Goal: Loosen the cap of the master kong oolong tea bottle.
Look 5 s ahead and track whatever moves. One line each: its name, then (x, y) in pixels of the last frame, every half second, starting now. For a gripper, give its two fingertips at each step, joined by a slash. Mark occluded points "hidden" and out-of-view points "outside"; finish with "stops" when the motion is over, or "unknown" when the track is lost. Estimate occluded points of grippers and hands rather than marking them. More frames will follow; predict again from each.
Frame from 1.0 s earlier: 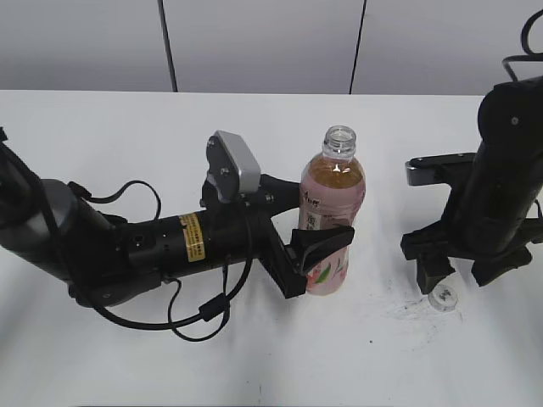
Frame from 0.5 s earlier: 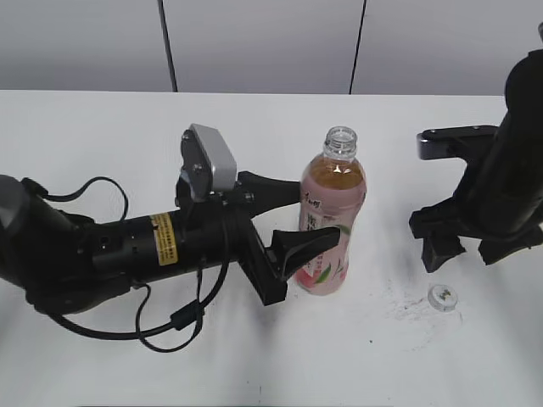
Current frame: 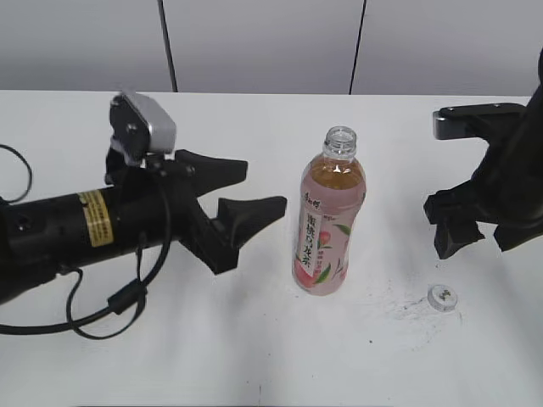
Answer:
robot's left gripper: (251, 175)/(276, 200) (149, 131)/(184, 144) (12, 194)/(61, 195) outside outside stops
robot's right gripper: (446, 253)/(498, 245) outside outside outside outside stops

